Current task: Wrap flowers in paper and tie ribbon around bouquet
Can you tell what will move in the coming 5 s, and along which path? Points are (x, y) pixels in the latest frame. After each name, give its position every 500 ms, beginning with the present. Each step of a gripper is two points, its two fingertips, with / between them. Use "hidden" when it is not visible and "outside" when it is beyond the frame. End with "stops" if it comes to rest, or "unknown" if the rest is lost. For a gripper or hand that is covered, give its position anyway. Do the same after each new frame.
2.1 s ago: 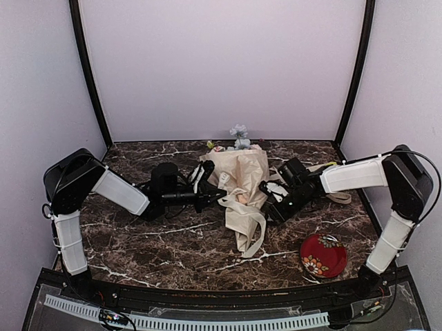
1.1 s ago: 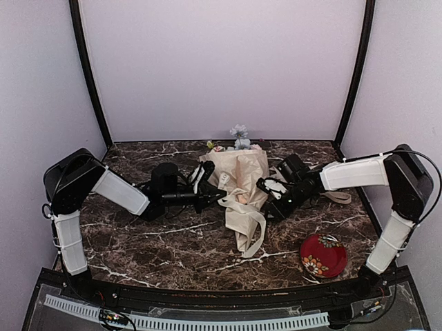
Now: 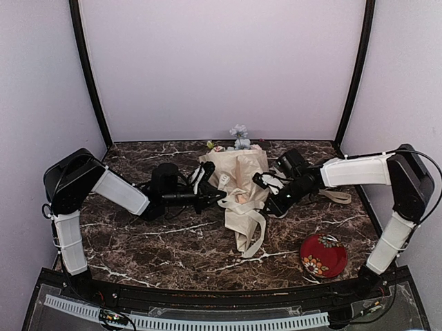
robot's left gripper: (225, 194)/(225, 194) (223, 194)/(223, 195) (203, 191)/(214, 203) (203, 183)/(210, 190) (227, 185)/(231, 200) (231, 188)/(233, 204) (231, 190)/(234, 202) (233, 188)/(236, 198) (234, 194)/(235, 198) (231, 189)/(235, 198) (233, 193)/(233, 194)
robot's right gripper: (264, 212)/(264, 212) (259, 201)/(259, 201) (257, 198)/(257, 198) (255, 203)/(255, 203) (252, 208)/(252, 208) (253, 210)/(253, 210) (251, 205)/(251, 205) (251, 205)/(251, 205) (250, 205)/(251, 205) (249, 198)/(256, 198) (250, 195)/(254, 195)

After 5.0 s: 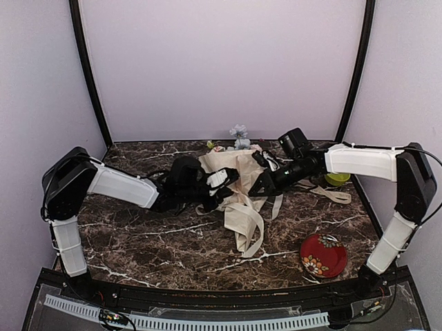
robot's left gripper: (232, 193)/(233, 194) (234, 197)/(235, 197) (235, 198)/(235, 199) (234, 198)/(236, 204) (228, 193)/(231, 208) (230, 193)/(233, 209) (229, 193)/(233, 210) (227, 192)/(232, 213) (222, 186)/(225, 203) (217, 194)/(222, 204) (221, 195)/(226, 207)
robot's right gripper: (250, 194)/(253, 194) (239, 189)/(240, 189) (237, 199)/(238, 199) (236, 202)/(237, 202) (235, 203)/(236, 203) (235, 199)/(237, 198) (234, 197)/(238, 196) (230, 198)/(235, 196) (233, 190)/(237, 188) (237, 200)/(241, 199) (238, 200)/(242, 199)

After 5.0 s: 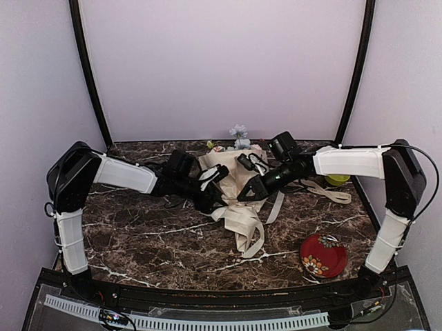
robot's left gripper: (222, 195)/(227, 207) (226, 200)/(227, 202) (228, 196)/(228, 196) (227, 197)/(227, 198) (227, 198)/(227, 198) (227, 198)/(227, 199) (227, 204)/(227, 205) (227, 205)/(227, 206) (227, 205)/(227, 206) (227, 205)/(227, 206) (226, 198)/(226, 206)
robot's right gripper: (238, 200)/(242, 198) (238, 199)/(242, 197) (238, 201)/(242, 200) (239, 197)/(242, 196) (235, 194)/(237, 193) (234, 195)/(236, 193) (232, 195)/(235, 190) (230, 198)/(231, 193) (230, 202)/(232, 197) (230, 205)/(231, 201) (231, 200)/(231, 200)

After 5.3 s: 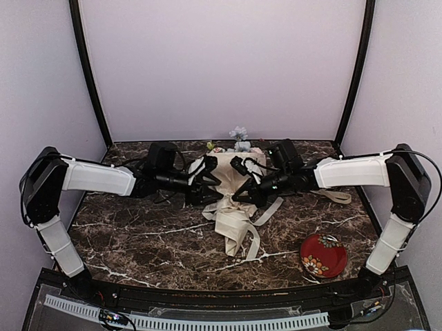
robot's left gripper: (220, 183)/(222, 197) (204, 197)/(208, 218) (205, 209)/(208, 226) (203, 210)/(203, 211) (200, 194)/(205, 212) (231, 191)/(231, 200) (242, 204)/(240, 216) (240, 208)/(240, 218) (240, 216)/(240, 217) (236, 208)/(236, 209) (235, 198)/(235, 198)
robot's right gripper: (233, 199)/(233, 199) (233, 199)/(233, 199) (233, 200)/(234, 200) (235, 199)/(235, 199) (236, 198)/(237, 198) (239, 196)/(239, 196) (240, 194)/(240, 194) (241, 196)/(241, 196) stops

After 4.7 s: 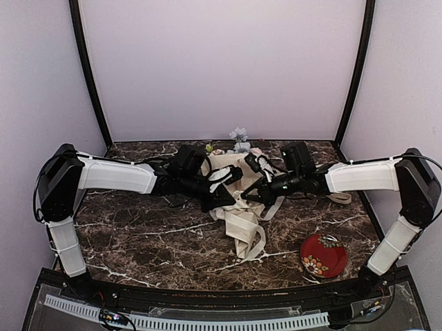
robot's right gripper: (242, 196)/(242, 196) (242, 202)/(243, 201) (249, 194)/(251, 190) (247, 196)/(248, 196) (239, 202)/(240, 202) (237, 203)/(239, 202) (237, 200)/(238, 200) (239, 197)/(239, 197) (241, 210)/(243, 208) (247, 205)/(252, 200) (252, 186)/(255, 185)

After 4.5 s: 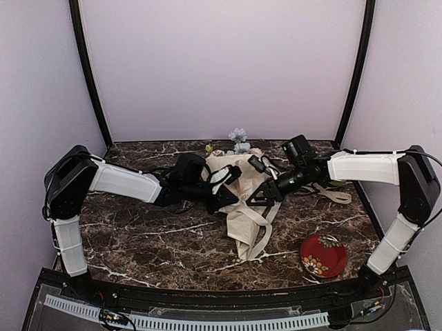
robot's left gripper: (237, 200)/(237, 201) (237, 202)/(237, 202) (237, 202)/(238, 202) (238, 203)/(238, 203) (238, 203)/(238, 203) (237, 204)/(238, 204) (236, 204)/(236, 204) (230, 195)/(232, 202) (238, 199)/(238, 209) stops
robot's right gripper: (248, 203)/(252, 199) (252, 188)/(254, 187) (241, 201)/(243, 200) (242, 202)/(244, 200) (239, 206)/(241, 204) (237, 205)/(239, 203) (239, 211)/(240, 210) stops

